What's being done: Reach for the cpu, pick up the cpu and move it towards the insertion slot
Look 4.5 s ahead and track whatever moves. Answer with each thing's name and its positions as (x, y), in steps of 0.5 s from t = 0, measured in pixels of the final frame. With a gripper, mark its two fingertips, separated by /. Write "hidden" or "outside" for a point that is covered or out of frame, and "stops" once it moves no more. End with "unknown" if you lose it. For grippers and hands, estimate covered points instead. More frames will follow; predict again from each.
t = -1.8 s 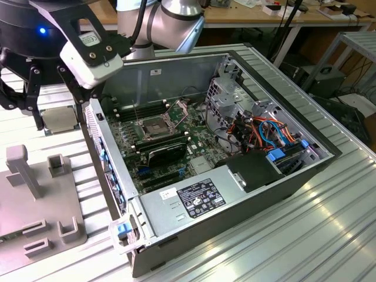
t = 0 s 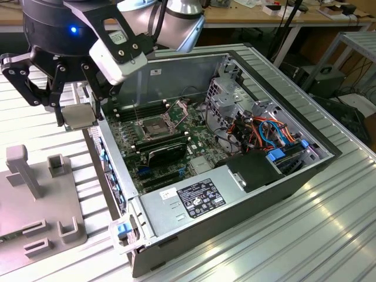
square silver cpu: (79, 116) (85, 115) (91, 113) (98, 112) (103, 110) (108, 109) (112, 108) (119, 106) (126, 105) (132, 103)
gripper: (93, 115)/(61, 120) (97, 114)/(66, 119) (104, 113)/(73, 118) (112, 110)/(83, 115) (116, 109)/(87, 114) (120, 108)/(91, 112) (124, 106)/(96, 111) (130, 105)/(102, 109) (137, 103)/(110, 107) (143, 102)/(118, 106)

